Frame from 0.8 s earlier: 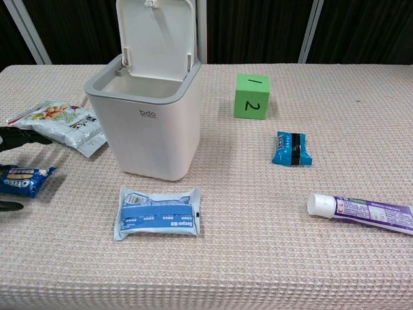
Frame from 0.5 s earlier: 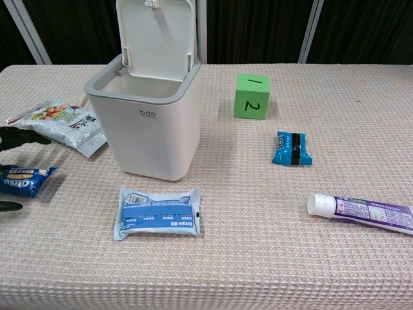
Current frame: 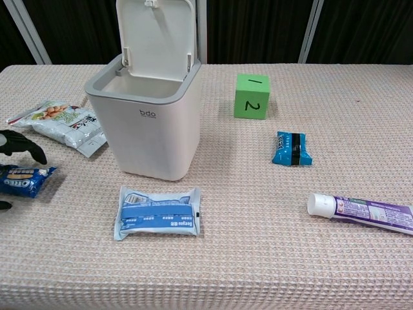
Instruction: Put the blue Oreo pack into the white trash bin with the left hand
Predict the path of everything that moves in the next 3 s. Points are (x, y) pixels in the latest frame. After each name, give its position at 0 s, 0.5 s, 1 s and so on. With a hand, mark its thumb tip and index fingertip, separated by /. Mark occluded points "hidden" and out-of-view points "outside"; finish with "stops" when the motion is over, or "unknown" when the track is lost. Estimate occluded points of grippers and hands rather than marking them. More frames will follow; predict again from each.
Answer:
blue Oreo pack: (22, 181) (19, 180) hidden (103, 61) (136, 76) hidden hidden
left robot hand: (11, 205)/(45, 163) (16, 193)/(29, 170) outside (103, 82)/(115, 43) (128, 73)/(157, 13) (81, 83)/(115, 2) outside

